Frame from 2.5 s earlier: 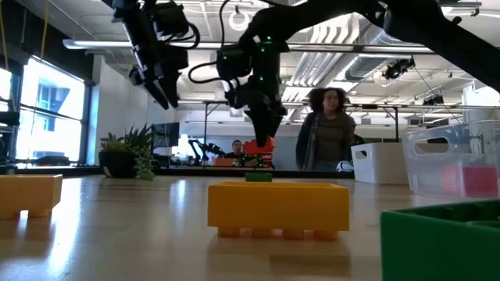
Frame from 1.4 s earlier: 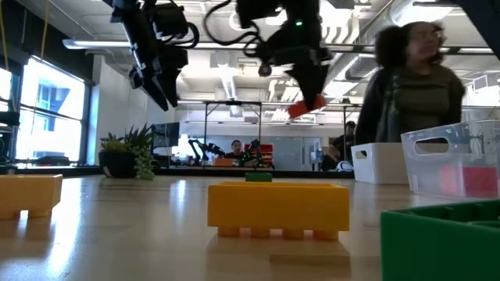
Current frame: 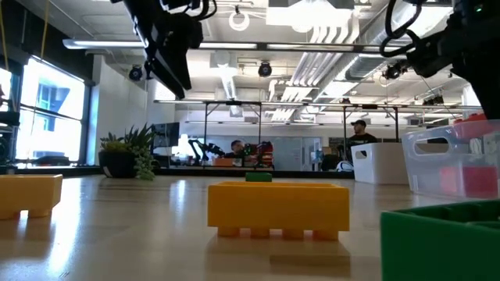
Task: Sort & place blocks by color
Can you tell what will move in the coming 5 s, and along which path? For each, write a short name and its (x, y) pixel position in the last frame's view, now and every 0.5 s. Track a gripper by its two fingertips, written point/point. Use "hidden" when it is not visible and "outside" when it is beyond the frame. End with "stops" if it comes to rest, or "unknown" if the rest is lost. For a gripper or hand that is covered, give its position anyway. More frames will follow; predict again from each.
red toy block: (471, 128) (491, 162) (493, 167) stops
yellow toy block: (25, 196) (25, 196) (25, 196) (25, 196) (25, 196) (25, 196) (27, 195) (33, 195) (129, 153) hidden hidden
robot's left gripper: (183, 97)/(189, 90) (181, 91)/(188, 79) (159, 88)/(172, 70) (132, 86)/(140, 64) (89, 129)/(82, 108) (54, 185)/(37, 177) (52, 209)/(37, 211) (56, 208)/(43, 210) (146, 174)/(139, 165) (214, 122)/(209, 108) (218, 92)/(213, 73)
robot's right gripper: (497, 126)/outside (470, 128)/(488, 128) (440, 129)/(449, 129) (424, 129)/(427, 128) (421, 128)/(424, 128) (420, 128)/(422, 128) (420, 128)/(423, 128) (413, 126)/(417, 127) (378, 89)/(380, 108) (345, 29)/(348, 63) outside/(323, 32)

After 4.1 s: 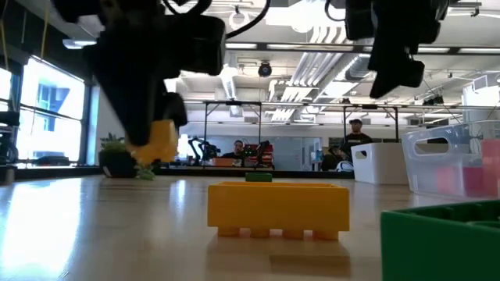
robot's left gripper: (165, 161)/(160, 151) (218, 115)/(213, 100) (221, 82)/(215, 62) outside outside outside outside outside outside outside outside
robot's right gripper: (372, 75)/(374, 98) (337, 22)/(341, 57) outside/(316, 25) outside outside outside outside outside outside outside outside

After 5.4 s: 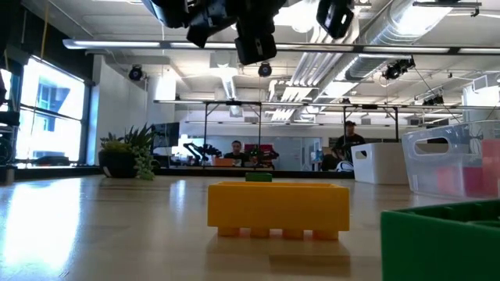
robot's left gripper: outside (302, 9)/outside (288, 79)/(294, 45) (249, 120)/(260, 98) (207, 117)/(214, 105) (174, 110)/(176, 102) (170, 104)/(171, 95) (177, 101)/(179, 89) (170, 100)/(186, 85) (166, 99)/(187, 84) (164, 99)/(188, 84)
robot's right gripper: outside outside outside outside outside outside outside (351, 19)/(364, 52) outside/(313, 26) outside (411, 15)/(334, 57)

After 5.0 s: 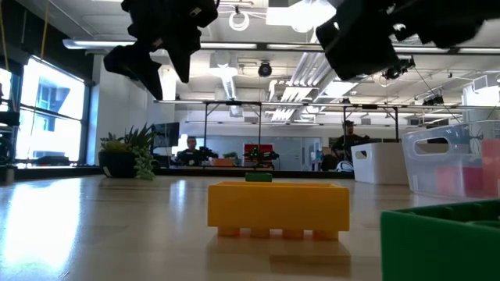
green toy block: (447, 245) (447, 245) (446, 244) (445, 244) (419, 237) (378, 194) (322, 96) (252, 53) (307, 82) (337, 108) (370, 115)
robot's left gripper: (164, 99)/(188, 84) (166, 100)/(189, 86) (166, 100)/(188, 86) (166, 100)/(189, 87) (168, 100)/(188, 86) (171, 100)/(187, 86) (206, 90)/(217, 74) (209, 92)/(212, 79) (209, 92)/(213, 80) (204, 94)/(209, 82) (203, 95)/(210, 82)
robot's right gripper: (411, 15)/(334, 57) outside/(417, 124) outside/(428, 188) outside/(415, 235) outside/(446, 241) (494, 207)/(425, 224) (429, 54)/(398, 110) (269, 44)/(280, 66) (306, 81)/(317, 81) (342, 106)/(348, 101) (377, 111)/(379, 105)

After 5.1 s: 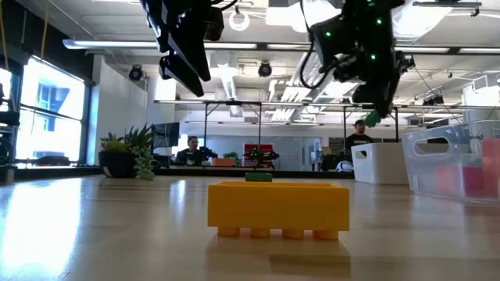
robot's left gripper: (203, 95)/(210, 82) (160, 104)/(161, 96) (104, 94)/(96, 82) (1, 68)/(28, 54) outside/(8, 54) outside outside outside outside outside (42, 202)/(60, 201)
robot's right gripper: (383, 114)/(385, 108) (401, 141)/(406, 134) (391, 139)/(397, 130) (370, 126)/(377, 119) (350, 117)/(358, 111) (350, 117)/(357, 111) (350, 118)/(357, 112) (350, 118)/(356, 112) (349, 118)/(356, 113) (340, 119)/(347, 118) (329, 113)/(337, 118)

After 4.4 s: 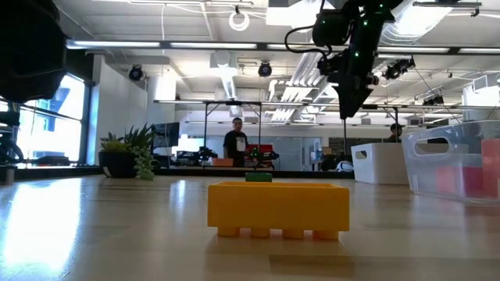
red toy block: hidden hidden (141, 173) (200, 134) (253, 90) (266, 74) (274, 65) (284, 55) (293, 48) (294, 52) (301, 55)
robot's left gripper: outside (15, 205)/(36, 204) (135, 191)/(147, 191) (212, 143)/(221, 138) (264, 97)/(271, 87) (277, 81)/(282, 69) (277, 76)/(281, 63) (296, 51)/(300, 37) (298, 49)/(302, 37) (294, 56)/(300, 44) (293, 59)/(301, 42)
robot's right gripper: (343, 119)/(350, 117) (331, 114)/(338, 118) (327, 108)/(334, 115) (324, 102)/(334, 111) (286, 74)/(300, 89) (279, 58)/(296, 75) (282, 42)/(301, 62) (286, 30)/(304, 49) (281, 49)/(299, 64) (283, 57)/(290, 62) (284, 60)/(290, 65)

